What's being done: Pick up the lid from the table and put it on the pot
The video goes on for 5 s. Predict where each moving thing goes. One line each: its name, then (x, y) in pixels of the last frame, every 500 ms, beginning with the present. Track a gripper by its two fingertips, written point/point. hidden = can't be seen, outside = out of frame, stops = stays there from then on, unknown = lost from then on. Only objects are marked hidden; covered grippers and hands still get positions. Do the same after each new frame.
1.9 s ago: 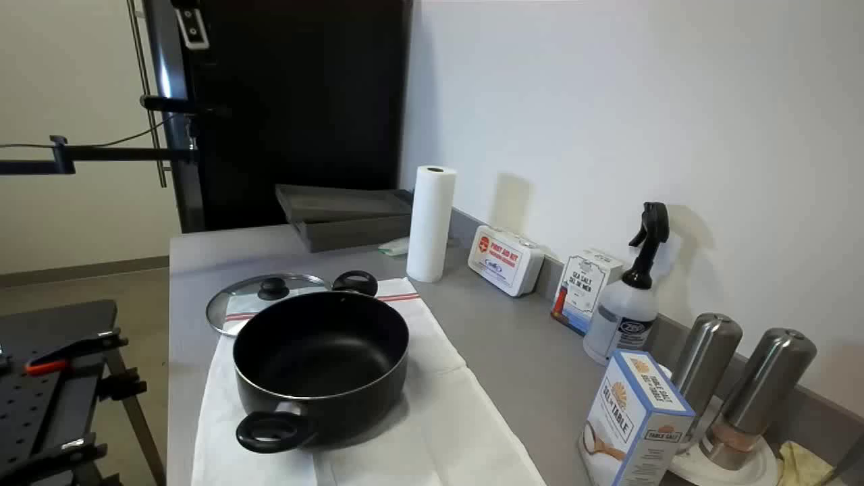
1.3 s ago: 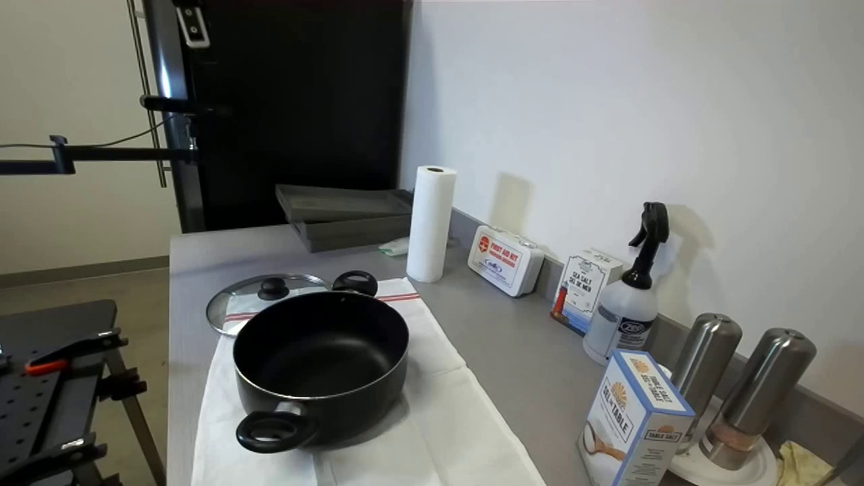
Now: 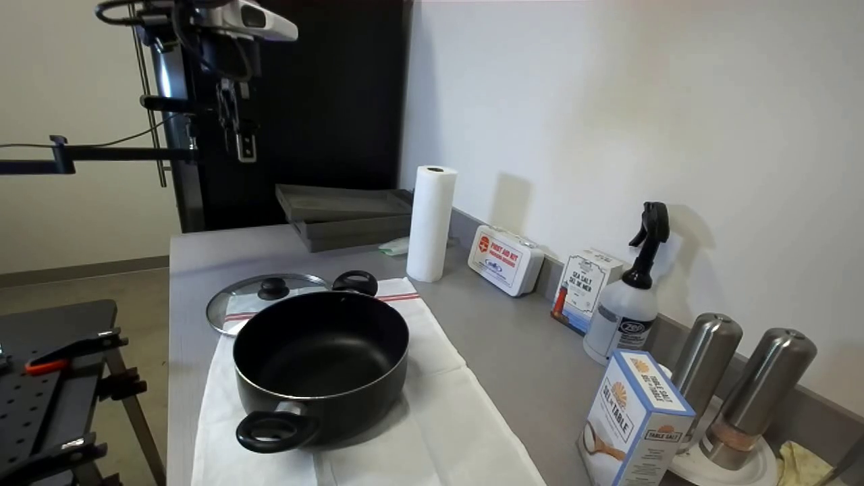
glass lid with black knob: (271, 305) (271, 305) (271, 305) (271, 305) (271, 305) (271, 305) (271, 305) (273, 305) (268, 295) (260, 276) (253, 252)
gripper: (250, 161)/(239, 154) (255, 208)/(237, 196) (255, 241)/(234, 227) (256, 269)/(234, 253) (262, 285)/(238, 268) (276, 291)/(251, 274) (285, 295)/(260, 279) (281, 295)/(267, 285) (281, 292)/(267, 283) (268, 266)/(253, 259) (263, 228)/(246, 223)

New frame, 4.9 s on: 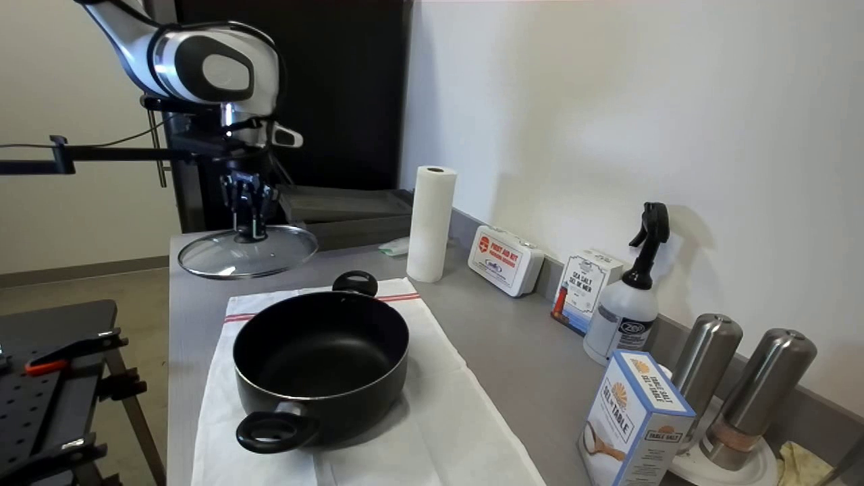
glass lid with black knob: (248, 251) (266, 254) (284, 256) (298, 264) (302, 285) (304, 307) (309, 320) (315, 326) (320, 332) stops
gripper: (260, 238)/(244, 232) (278, 217)/(263, 212) (297, 231)/(285, 223) (307, 248)/(297, 237) (310, 267)/(304, 254) (308, 291)/(305, 275) (314, 304)/(313, 287) (322, 313)/(321, 296) (326, 317)/(326, 299) stops

